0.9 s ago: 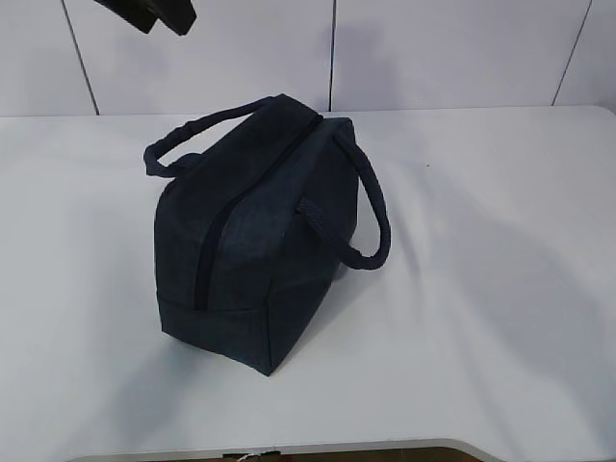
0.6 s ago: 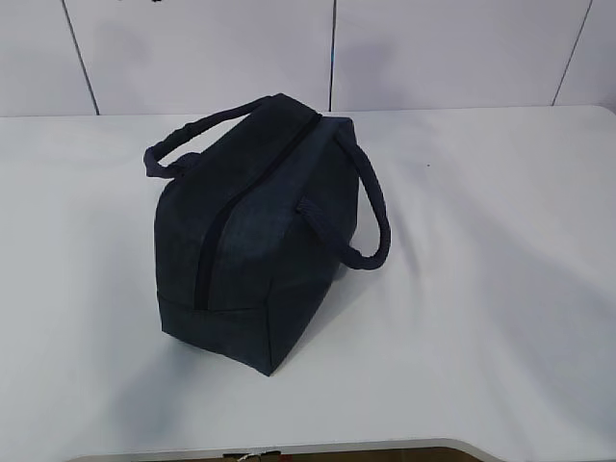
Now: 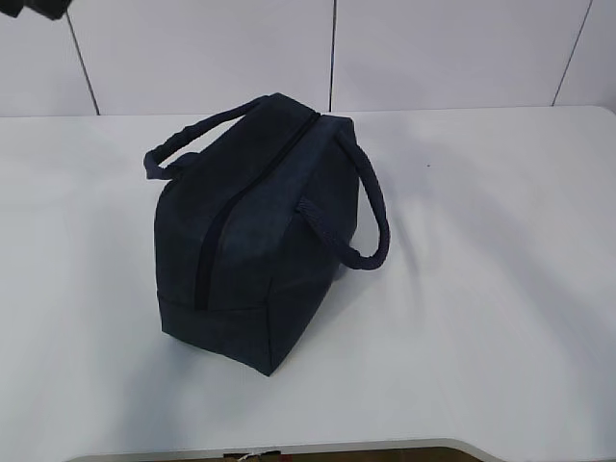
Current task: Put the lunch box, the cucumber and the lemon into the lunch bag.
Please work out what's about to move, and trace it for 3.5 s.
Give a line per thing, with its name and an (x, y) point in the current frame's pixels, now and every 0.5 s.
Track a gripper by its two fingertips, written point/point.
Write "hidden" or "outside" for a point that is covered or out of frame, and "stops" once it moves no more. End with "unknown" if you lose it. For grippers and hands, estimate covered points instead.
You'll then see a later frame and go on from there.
robot's left gripper: (27, 2)/(62, 3) outside outside stops

